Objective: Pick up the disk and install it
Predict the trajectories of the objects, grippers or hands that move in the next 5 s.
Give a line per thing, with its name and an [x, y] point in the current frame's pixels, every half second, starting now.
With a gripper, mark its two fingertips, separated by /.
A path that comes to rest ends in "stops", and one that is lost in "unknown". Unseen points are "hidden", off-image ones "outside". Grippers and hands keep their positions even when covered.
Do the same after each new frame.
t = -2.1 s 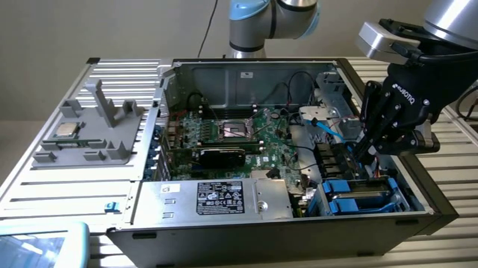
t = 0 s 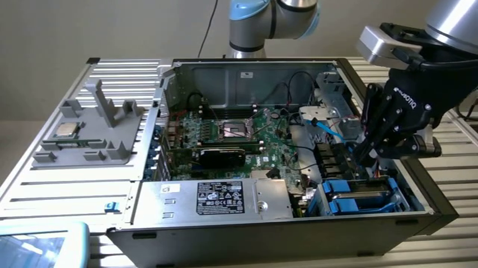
hard disk in blue caddy: [349, 167] [348, 169] [348, 171] [347, 173] [346, 175] [346, 176] stops
gripper: [363, 157]/[364, 160] [360, 162]/[362, 165] [359, 166]/[360, 170] [358, 169]/[360, 172] [359, 170]/[360, 173] [359, 171]/[360, 175] stops

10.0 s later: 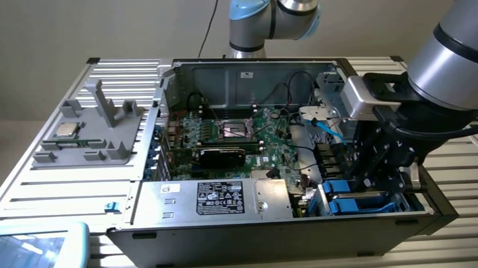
gripper: [357, 173]/[361, 183] [360, 168]/[365, 180] [361, 166]/[366, 178] [362, 165]/[367, 177] [361, 165]/[367, 177] [361, 165]/[367, 177] [362, 166]/[367, 177] [364, 171]/[364, 172] stops

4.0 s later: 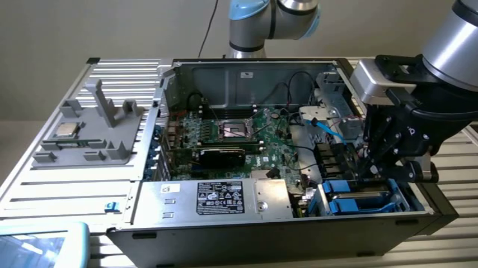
gripper: [366, 171]/[367, 172] [367, 173]/[367, 173] [364, 174]/[365, 174] [363, 175]/[363, 176] [363, 175]/[363, 176] [372, 172]/[372, 172] [373, 173]/[373, 173] [371, 175]/[371, 176] [370, 172]/[370, 173] [371, 163]/[371, 164] [372, 159]/[372, 160]

